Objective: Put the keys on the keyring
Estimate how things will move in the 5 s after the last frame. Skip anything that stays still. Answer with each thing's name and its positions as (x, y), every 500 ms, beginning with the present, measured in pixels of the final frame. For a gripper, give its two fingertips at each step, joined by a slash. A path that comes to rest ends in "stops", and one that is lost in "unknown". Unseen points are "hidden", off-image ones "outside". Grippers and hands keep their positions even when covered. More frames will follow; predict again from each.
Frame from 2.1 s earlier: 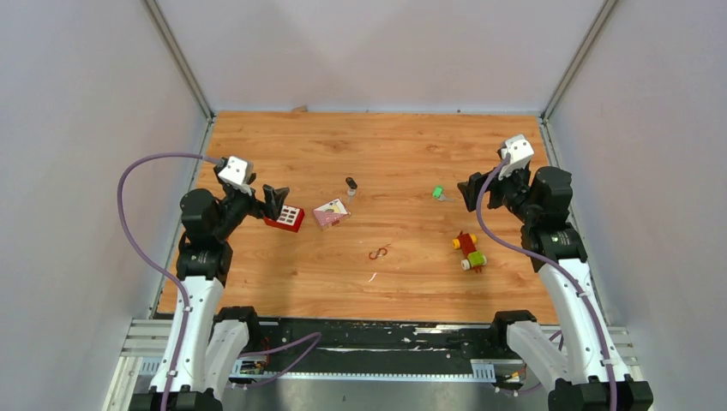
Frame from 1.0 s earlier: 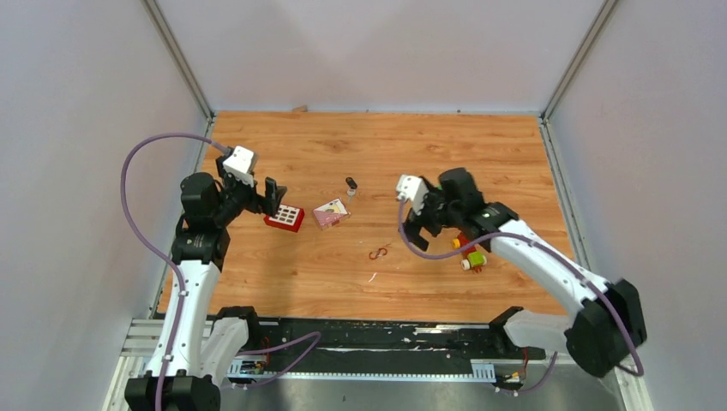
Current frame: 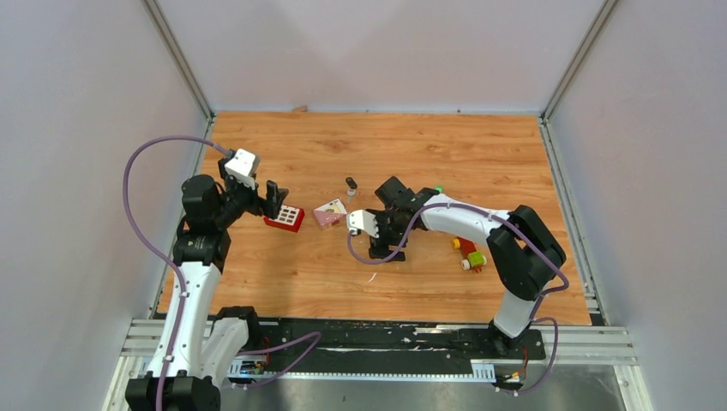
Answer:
robot's left gripper: (256, 176)/(286, 189) (256, 174)/(285, 188) (257, 175)/(286, 189) (258, 175)/(287, 190) (259, 174)/(288, 188) (297, 181)/(316, 199) (356, 207)/(363, 213) (370, 203)/(373, 204) (374, 204)/(376, 204) (376, 205)/(376, 205) (365, 207)/(365, 207)
robot's right gripper: (386, 261)/(383, 235) (387, 261)/(383, 238) (383, 262)/(380, 246) (380, 258)/(379, 252) (378, 249)/(377, 242) (378, 228)/(378, 221) (378, 210)/(379, 202) (378, 210)/(380, 202) (379, 209)/(381, 201) (379, 209)/(381, 201) (382, 217)/(387, 196)

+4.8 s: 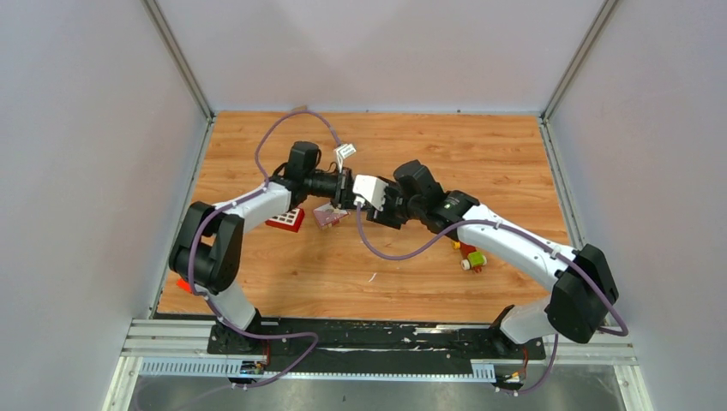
red S-shaped carabiner keyring: hidden (363, 232) (366, 231) (370, 227) (374, 205) stops
robot's left gripper: (372, 209)/(372, 209) (358, 225)/(358, 225) (366, 230)/(366, 230) (367, 230)/(367, 230) (358, 196)/(360, 212) (367, 195)/(367, 212) (370, 198)/(369, 209) (371, 202)/(371, 205) stops
robot's right gripper: (379, 215)/(384, 197) (379, 224)/(381, 206) (373, 241)/(371, 228) (372, 234)/(372, 231) (377, 212)/(378, 209) stops

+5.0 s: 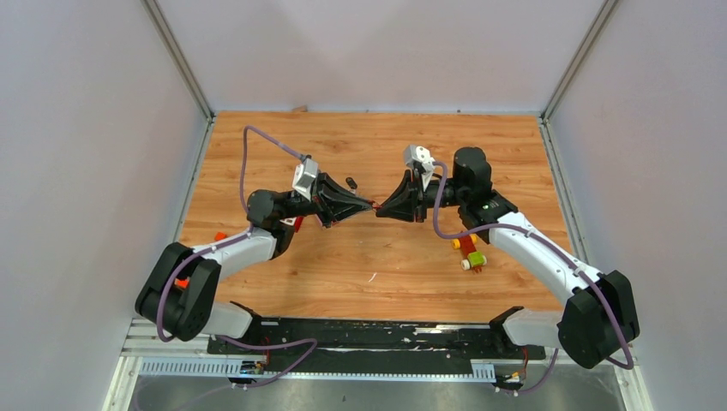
red S-shaped carabiner keyring: (374, 204) (374, 204) (374, 204) (357, 202) (332, 236) (335, 243) (338, 244) stops
robot's left gripper: (372, 204)/(372, 204) (373, 204)/(373, 204) (373, 204)/(373, 204) (358, 200)/(358, 200) (333, 235)/(333, 235) (336, 243)/(336, 243) (339, 244)/(339, 244) stops
robot's right gripper: (375, 212)/(375, 210) (375, 212)/(375, 209) (375, 213)/(375, 210) (383, 206)/(388, 186) (407, 185)/(415, 172) (431, 197)/(437, 187) (438, 198)/(441, 191) (437, 200)/(440, 194) stops

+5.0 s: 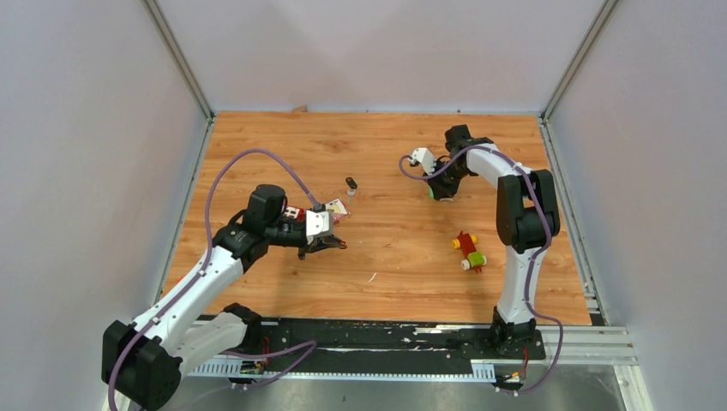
red S-shaped carabiner keyring: (341, 244) (348, 236) (359, 232) (370, 232) (372, 242) stops
green-headed key: (437, 195) hidden (400, 228) (391, 233) (383, 241) (379, 244) stops
robot's left gripper: (342, 244)/(342, 244) (347, 237)/(347, 237) (354, 232)/(354, 232) (373, 237)/(373, 237) stops
robot's right gripper: (437, 198)/(437, 197) (427, 198)/(427, 197) (400, 217)/(400, 215) (385, 241)/(384, 239) (382, 242)/(381, 240) stops

